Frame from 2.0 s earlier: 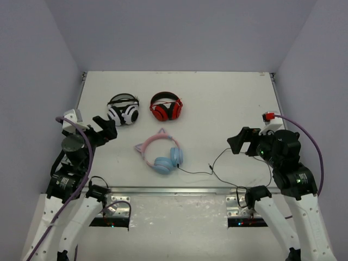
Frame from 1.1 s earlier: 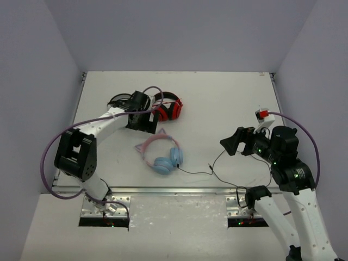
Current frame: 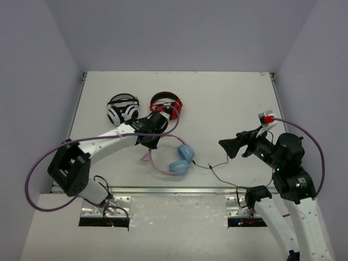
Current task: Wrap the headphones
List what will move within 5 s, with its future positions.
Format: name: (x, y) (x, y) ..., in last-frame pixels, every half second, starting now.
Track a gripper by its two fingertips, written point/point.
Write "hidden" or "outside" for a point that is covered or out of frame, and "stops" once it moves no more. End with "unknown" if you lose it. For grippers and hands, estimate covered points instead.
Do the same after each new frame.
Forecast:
pink and blue cat-ear headphones: (170, 156) (161, 129) (150, 113) (140, 112) (150, 122) (161, 132) (148, 124) (140, 91) (135, 91) (154, 118) (183, 152)
thin black headphone cable: (235, 169) (230, 162) (226, 157) (224, 154) (224, 159) (223, 163) (220, 160) (218, 148) (216, 148) (217, 150) (208, 153)
robot's left gripper: (152, 146)/(152, 146) (134, 121)/(135, 121) (118, 108)/(120, 109) (107, 109)/(108, 109) (142, 115)/(143, 116) (142, 125)/(143, 125) (116, 119)/(117, 119) (107, 92)/(108, 92) (99, 90)/(100, 90) (128, 109)/(129, 110) (172, 136)/(172, 136)
robot's right gripper: (220, 141)/(235, 135) (201, 155)/(206, 141) (189, 144)/(189, 144) (199, 132)/(199, 132) (182, 131)/(182, 131) (188, 128)/(188, 128) (201, 123)/(201, 123) (204, 128)/(220, 115) (193, 130)/(194, 128) (219, 106)/(219, 106) (202, 113)/(202, 113)

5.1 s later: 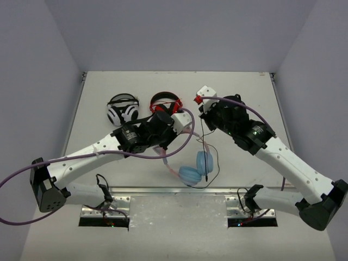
pink and blue cat-ear headphones: (187, 157) (190, 152) (184, 147) (181, 120) (168, 62) (165, 53) (158, 74) (167, 122) (184, 144) (184, 145) (179, 141)
thin black headphone cable: (207, 153) (205, 154) (198, 155) (193, 136) (179, 100) (174, 98) (168, 108) (175, 130) (192, 137) (192, 136) (188, 135)
robot's left gripper: (173, 137)/(174, 138) (177, 134)/(178, 134) (166, 124)/(167, 125) (156, 99)/(156, 100) (133, 61)/(134, 61) (131, 52)/(132, 52) (124, 68)/(126, 68) (139, 116)/(140, 116) (163, 138)/(164, 139) (161, 135)/(162, 136) (154, 128)/(155, 128)
robot's right gripper: (202, 114)/(202, 114) (203, 118)/(203, 118) (189, 124)/(189, 124) (170, 125)/(171, 123) (169, 142)/(169, 142) (166, 163)/(166, 163) (162, 161)/(162, 161) (175, 130)/(175, 130) (202, 106)/(202, 106) (199, 106)/(199, 106) (192, 111)/(192, 111)

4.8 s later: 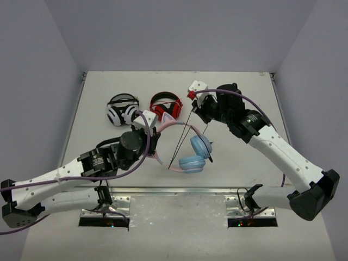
pink and blue cat-ear headphones: (182, 145) (177, 134) (177, 110) (175, 95) (172, 87) (170, 85) (162, 77) (157, 63) (155, 76) (156, 91) (158, 99)
thin black headphone cable: (190, 136) (185, 130) (181, 105) (181, 91) (179, 84) (177, 83) (170, 80) (163, 73) (155, 87) (154, 98) (157, 102)
robot's left gripper: (159, 133)/(160, 134) (149, 120)/(151, 120) (145, 93)/(146, 94) (139, 83)/(141, 84) (137, 79)/(139, 79) (135, 77)/(136, 77) (127, 78)/(128, 77) (122, 63)/(123, 63) (120, 69)/(121, 69) (124, 96)/(126, 96) (128, 97)/(129, 97)
robot's right gripper: (194, 109)/(194, 109) (185, 113)/(187, 111) (173, 116)/(174, 114) (172, 124)/(173, 123) (173, 127)/(173, 125) (173, 129)/(174, 128) (170, 138)/(170, 138) (166, 149)/(166, 149) (157, 154)/(157, 154) (161, 150)/(161, 150) (173, 141)/(173, 141)

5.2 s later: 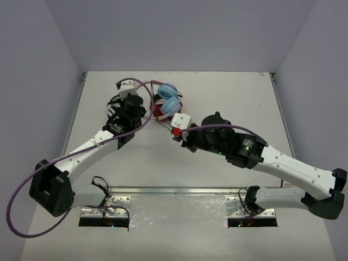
pink and blue cat-ear headphones: (158, 100) (164, 120) (174, 136) (176, 139) (180, 140) (181, 133) (183, 130) (191, 132) (203, 123) (211, 118) (214, 116)
thin black headphone cable: (158, 102) (166, 119) (177, 134) (180, 136) (183, 136) (185, 131) (187, 129) (195, 132) (208, 124) (215, 118) (218, 116)
robot's left gripper: (131, 99)/(132, 98) (143, 121)/(144, 121) (151, 130)/(152, 130) (150, 128)/(151, 129) (160, 124)/(162, 125) (164, 117)/(165, 117) (169, 111)/(170, 112) (184, 112)/(185, 112) (201, 105)/(202, 106) (212, 101)/(212, 101) (215, 96)/(215, 96)
robot's right gripper: (174, 136)/(174, 136) (175, 112)/(175, 112) (181, 108)/(181, 108) (183, 114)/(183, 114) (187, 117)/(188, 115) (201, 115)/(206, 109) (223, 100)/(240, 99) (213, 113)/(230, 112) (218, 132)/(235, 130) (217, 154)/(231, 152) (216, 155)/(230, 155)

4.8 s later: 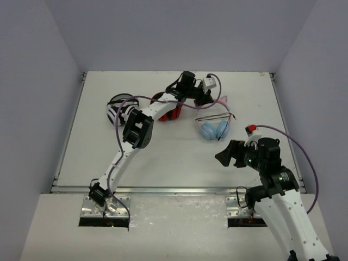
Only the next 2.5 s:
thin black headphone cable: (217, 119) (219, 113) (216, 111) stops
robot's left gripper: (214, 100)/(214, 101) (215, 94)/(215, 95) (212, 88)/(213, 94) (206, 67)/(215, 82) (118, 68)/(140, 59) (94, 132)/(115, 122)
robot's right gripper: (216, 156)/(230, 155) (216, 154)/(231, 155) (217, 155)/(231, 157) (215, 153)/(230, 154) (239, 127)/(260, 130) (238, 137)/(259, 138)

